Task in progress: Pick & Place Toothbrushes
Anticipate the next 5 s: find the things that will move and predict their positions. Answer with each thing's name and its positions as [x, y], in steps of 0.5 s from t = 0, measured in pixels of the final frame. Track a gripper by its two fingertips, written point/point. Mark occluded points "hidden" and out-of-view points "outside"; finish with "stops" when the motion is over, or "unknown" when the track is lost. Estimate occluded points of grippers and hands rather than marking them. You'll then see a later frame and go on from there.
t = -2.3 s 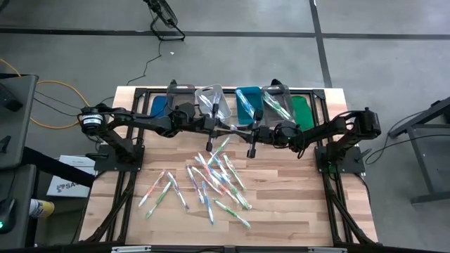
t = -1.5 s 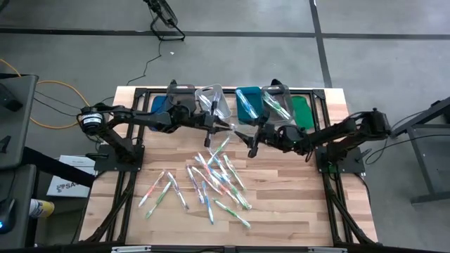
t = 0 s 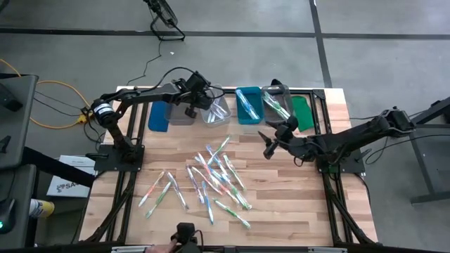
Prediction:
robot's left gripper: [206, 99]/[206, 100] [207, 98]/[205, 100] [207, 90]/[205, 97] [210, 95]/[208, 103] [212, 106]/[211, 113] [214, 116]/[213, 124] [215, 126]/[213, 134] [215, 131]/[214, 139] [214, 131]/[214, 138] [217, 134]/[218, 142] [220, 141]/[221, 149]
robot's right gripper: [259, 132]/[266, 123] [258, 132]/[265, 123] [257, 135]/[264, 126] [255, 143]/[260, 134] [257, 150]/[261, 141] [270, 136]/[276, 127] [270, 140]/[276, 132] [269, 149]/[273, 141] stops

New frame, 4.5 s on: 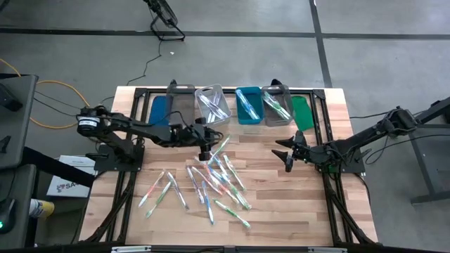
green wrapped toothbrush: [218, 151] [218, 151] [218, 151] [218, 151] [218, 151] [223, 148] [236, 141] [244, 138] [245, 138] [249, 134] [255, 126]
robot's left gripper: [217, 134]/[218, 142] [220, 141]/[221, 149] [219, 143]/[221, 151] [218, 146]/[219, 153] [217, 149]/[217, 152] [220, 148]/[220, 148] [238, 138]/[238, 138] [246, 138]/[246, 138] [246, 139]/[246, 139] [246, 139]/[246, 142] [237, 127]/[236, 137]
robot's right gripper: [271, 150]/[275, 142] [271, 151]/[275, 142] [271, 151]/[274, 143] [271, 151]/[274, 143] [271, 151]/[274, 143] [270, 154]/[272, 146] [271, 150]/[272, 141] [263, 144]/[266, 133] [252, 145]/[255, 134] [253, 141]/[253, 141] [260, 126]/[261, 125]

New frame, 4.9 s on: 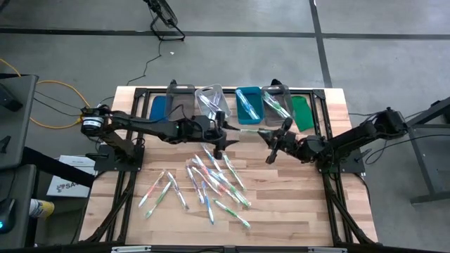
green wrapped toothbrush: [252, 131] [267, 106] [274, 101] stops
robot's left gripper: [240, 129]/[239, 140] [228, 116]/[229, 126] [223, 108]/[225, 118] stops
robot's right gripper: [258, 131]/[258, 130] [274, 102]/[275, 101] [284, 92]/[284, 93] [285, 95]/[285, 96] [285, 96]/[285, 97] [279, 95]/[283, 97] [283, 95]/[290, 96] [280, 96]/[288, 95] [269, 107]/[270, 107] [271, 119]/[271, 119] [285, 114]/[285, 114]

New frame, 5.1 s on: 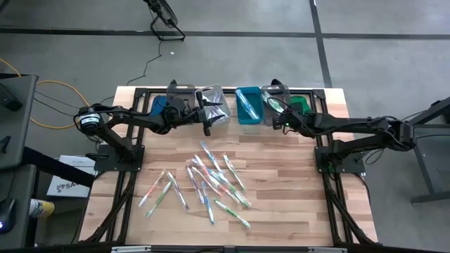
robot's left gripper: [223, 104]/[225, 114] [223, 104]/[225, 114] [223, 104]/[225, 115] [223, 104]/[225, 114] [224, 105]/[226, 115] [224, 106]/[225, 116] [224, 107]/[225, 117] [218, 108]/[219, 119] [215, 110]/[215, 120] stops
robot's right gripper: [285, 114]/[285, 114] [290, 113]/[291, 113] [291, 113]/[291, 113] [285, 112]/[285, 112] [285, 114]/[285, 114] [287, 108]/[287, 108] [277, 117]/[281, 115] [264, 146]/[267, 142] [251, 163]/[254, 158] [238, 172]/[243, 167] [235, 168]/[239, 163]

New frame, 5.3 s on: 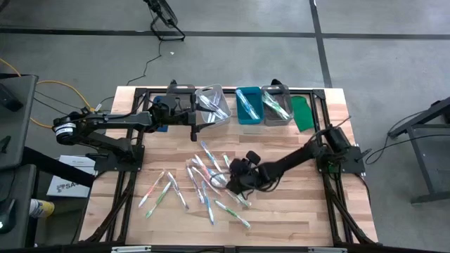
green wrapped toothbrush: [234, 172] [234, 172] [234, 172] [238, 165] [256, 135] [274, 105] stops
robot's right gripper: [230, 169]/[234, 164] [230, 171]/[234, 165] [229, 172]/[233, 166] [235, 168]/[235, 167] [253, 141]/[254, 141] [271, 108]/[272, 107] [274, 101]/[274, 101] [274, 102]/[275, 102] [273, 104]/[274, 103] [273, 103]/[276, 100] [270, 106]/[277, 102]

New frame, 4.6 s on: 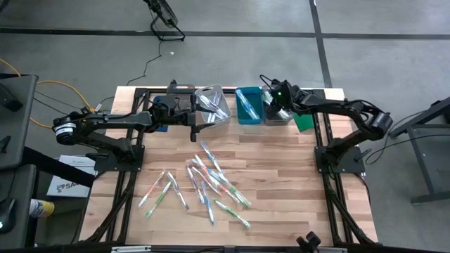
green wrapped toothbrush: [236, 190] [236, 190] [236, 190] [236, 190] [236, 190] [236, 190] [236, 190] [235, 190] [234, 182] [240, 159] [246, 135]
robot's left gripper: [216, 112]/[215, 123] [215, 112]/[215, 123] [215, 112]/[215, 123] [215, 115]/[215, 126] [217, 132]/[215, 142] [204, 135]/[204, 146] stops
robot's right gripper: [272, 102]/[277, 98] [268, 111]/[274, 106] [259, 134]/[263, 128] [253, 155]/[257, 148] [238, 180]/[241, 171] [225, 187]/[228, 178] [227, 192]/[231, 183] [227, 186]/[232, 178] [230, 182]/[231, 180] [236, 170]/[236, 170] [263, 128]/[263, 128]

